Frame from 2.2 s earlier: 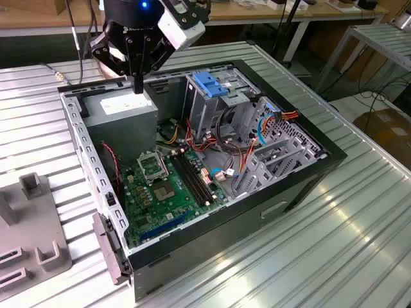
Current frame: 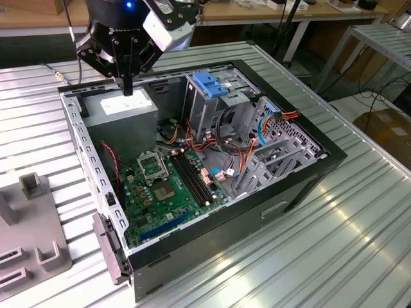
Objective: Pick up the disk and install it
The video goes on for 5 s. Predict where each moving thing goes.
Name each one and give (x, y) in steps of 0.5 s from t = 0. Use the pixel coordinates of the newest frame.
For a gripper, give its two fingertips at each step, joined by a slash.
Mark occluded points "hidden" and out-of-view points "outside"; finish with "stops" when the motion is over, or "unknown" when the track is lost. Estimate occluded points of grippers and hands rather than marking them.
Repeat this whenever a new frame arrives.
gripper: (128, 94)/(128, 94) (125, 95)/(125, 95) (121, 96)/(121, 96) (117, 96)/(117, 96) (113, 97)/(113, 97) (110, 98)/(109, 98) (106, 99)/(106, 99) (99, 100)/(98, 100) (91, 102)/(91, 102) (79, 104)/(79, 104) (63, 105)/(63, 105)

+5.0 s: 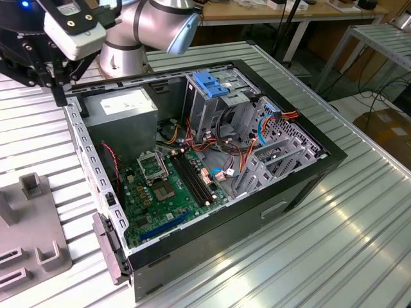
gripper: (63, 105)/(63, 105) (46, 107)/(46, 107) (25, 109)/(25, 109) (1, 112)/(1, 112) outside outside outside outside outside outside outside

